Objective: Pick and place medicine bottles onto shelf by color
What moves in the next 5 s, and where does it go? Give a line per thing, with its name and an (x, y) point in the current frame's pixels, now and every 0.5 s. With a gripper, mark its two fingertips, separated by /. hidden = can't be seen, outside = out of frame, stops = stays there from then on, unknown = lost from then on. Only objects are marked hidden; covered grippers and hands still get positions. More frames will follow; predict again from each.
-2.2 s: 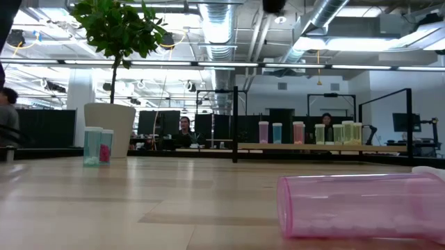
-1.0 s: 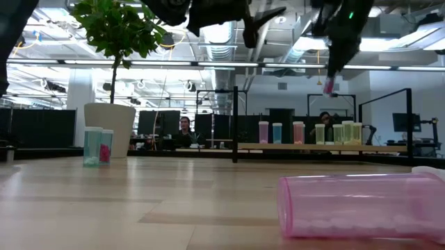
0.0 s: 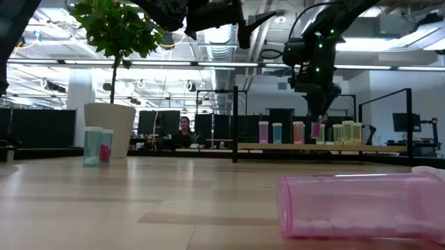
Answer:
robot's left gripper: (276, 12)/outside (276, 12)/outside (276, 12)/outside (277, 12)/outside outside outside (247, 22)/outside (72, 61)/(116, 41) (11, 65)/(25, 68) (95, 90)/(100, 96) (88, 97)/(94, 106)
robot's right gripper: (314, 122)/(318, 121) (309, 129)/(313, 128) (308, 129)/(314, 128) (308, 98)/(315, 98) (312, 58)/(318, 63) (359, 59)/(360, 65) (378, 44)/(372, 52) (370, 46)/(367, 52) (358, 65)/(358, 67) (351, 75)/(351, 76) (344, 66)/(346, 67)

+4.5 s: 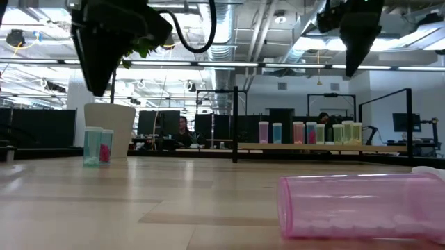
teal bottle with white pills: (92, 147) (92, 147) (92, 147) (92, 147) (92, 147) (92, 147) (92, 147) (125, 139) (178, 127) (231, 115) (246, 139)
robot's left gripper: (95, 90)/(100, 96) (88, 97)/(94, 106) (83, 101)/(99, 90) (61, 137)/(72, 134) (59, 142)/(68, 143) (75, 141)/(96, 137) (92, 141)/(114, 137) (97, 141)/(108, 138) (152, 105)/(161, 99) (234, 105)/(243, 101) (248, 136)/(257, 135)
robot's right gripper: (351, 75)/(351, 76) (344, 66)/(346, 67) (344, 66)/(345, 67) (344, 65)/(346, 67) (334, 62)/(337, 65) (332, 62)/(334, 64) (332, 62)/(335, 64) (332, 62)/(335, 64) (343, 60)/(344, 63) (358, 54)/(358, 57) (355, 54)/(354, 57)

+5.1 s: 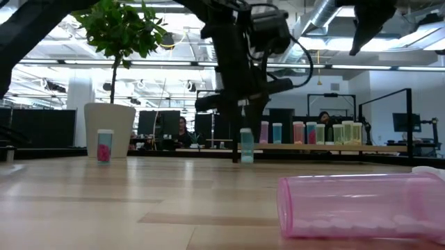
blue bottle with pink pills: (104, 147) (104, 147) (104, 147) (104, 147) (104, 147) (104, 147) (105, 147) (105, 147) (128, 138) (168, 131) (209, 135)
robot's left gripper: (245, 141)/(254, 140) (240, 145)/(248, 144) (241, 145)/(250, 145) (233, 134)/(252, 131) (185, 95)/(195, 96) (89, 110)/(101, 115) (91, 132)/(112, 134) (98, 139)/(117, 142) (112, 142)/(120, 143) (191, 111)/(199, 107) (235, 126)/(244, 122)
robot's right gripper: (352, 53)/(351, 56) (340, 51)/(341, 54) (340, 54)/(341, 56) (340, 54)/(341, 56) (341, 55)/(341, 56) (334, 52)/(335, 54) (323, 56)/(324, 58) (322, 68)/(322, 69) (324, 70)/(325, 70) (335, 73)/(335, 73) (338, 73)/(337, 73)

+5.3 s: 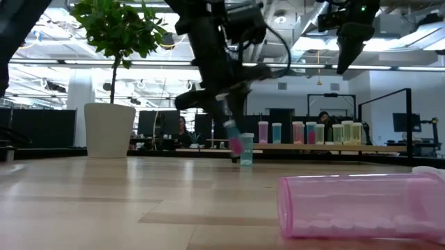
blue bottle with pink pills: (234, 138) (222, 148) stops
robot's left gripper: (226, 137)/(235, 135) (218, 145)/(227, 144) (216, 143)/(224, 143) (215, 144)/(227, 143) (211, 147)/(231, 145) (202, 129)/(224, 125) (143, 82)/(172, 72) (16, 35)/(53, 30) outside outside outside
robot's right gripper: (339, 74)/(339, 74) (341, 75)/(340, 74) (341, 75)/(340, 74) (342, 75)/(341, 74) (342, 75)/(340, 74) (342, 75)/(340, 74) (342, 75)/(340, 74) (338, 74)/(336, 74) (337, 74)/(335, 73) (328, 71)/(326, 71) (328, 71)/(327, 71)

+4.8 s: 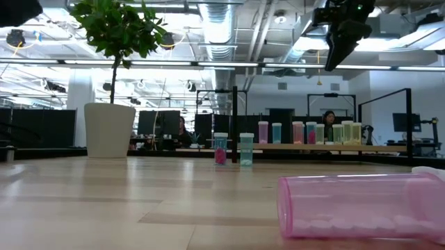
robot's left gripper: outside outside outside outside outside outside outside (183, 28)/(188, 23) outside outside outside
robot's right gripper: (329, 71)/(327, 71) (327, 71)/(327, 71) (327, 71)/(328, 71) (323, 70)/(324, 71) (323, 71)/(325, 71) (323, 71)/(325, 71) (316, 67)/(317, 68) (276, 2)/(273, 12) outside outside outside

